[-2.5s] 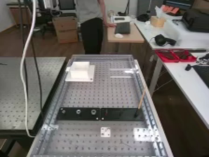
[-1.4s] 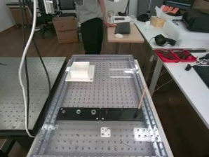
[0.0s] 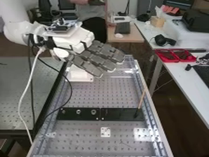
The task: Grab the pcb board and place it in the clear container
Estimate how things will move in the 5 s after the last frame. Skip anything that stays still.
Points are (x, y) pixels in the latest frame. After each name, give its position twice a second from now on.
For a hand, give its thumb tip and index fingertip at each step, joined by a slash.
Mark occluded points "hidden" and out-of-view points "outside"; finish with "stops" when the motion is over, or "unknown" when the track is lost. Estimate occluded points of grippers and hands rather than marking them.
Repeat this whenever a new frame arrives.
white and grey robot hand: (100, 54)/(123, 61) (102, 64)/(115, 85) (105, 78)/(112, 98) (103, 91)/(105, 110) (105, 96)/(106, 110) (106, 100)/(108, 111) (107, 104)/(109, 114) (107, 105)/(107, 115) (106, 105)/(105, 115) (106, 106)/(105, 116) (107, 106)/(106, 117)
human hand in black glove on the left: (101, 3)/(105, 4) (102, 8)/(106, 11) (103, 12)/(106, 16) (103, 17)/(104, 20) (105, 19)/(105, 22) (105, 20)/(106, 23) (106, 21)/(106, 24) (106, 21)/(106, 25) (106, 22)/(106, 25) (107, 22)/(107, 25) (107, 22)/(107, 26)

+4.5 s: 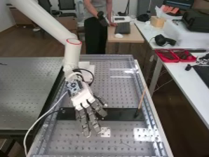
white and grey robot hand: (106, 106)/(105, 116) (107, 106)/(106, 117) (107, 107)/(106, 116) (107, 108)/(106, 116) (107, 109)/(107, 116) (108, 108)/(107, 115) (109, 107)/(108, 114) (113, 97)/(114, 103) (120, 80)/(124, 86) (127, 64)/(134, 68) (130, 57)/(138, 59)
human hand in black glove on the left: (107, 22)/(107, 25) (107, 22)/(107, 26) (108, 22)/(108, 26) (108, 23)/(108, 26) (108, 23)/(108, 26) (108, 22)/(108, 25) (108, 21)/(109, 24) (109, 17)/(110, 20) (109, 13)/(111, 15) (109, 8)/(112, 10) (110, 8)/(113, 10)

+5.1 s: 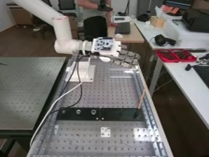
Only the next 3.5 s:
white and grey robot hand: (130, 56)/(138, 58) (129, 59)/(136, 61) (127, 64)/(133, 65) (126, 64)/(134, 67) (126, 59)/(136, 63) (115, 51)/(128, 55) (104, 43)/(121, 48) (93, 34)/(114, 40)
human hand in black glove on the left: (110, 8)/(113, 10) (110, 11)/(113, 13) (110, 14)/(113, 16) (109, 12)/(112, 14) (105, 3)/(109, 5) outside outside outside
bare human hand on the right: (109, 26)/(117, 26) (109, 26)/(117, 26) (109, 26)/(117, 26) (110, 26)/(117, 26) (114, 27)/(120, 27) (112, 27)/(118, 27) (110, 27)/(116, 27) (108, 26)/(114, 26)

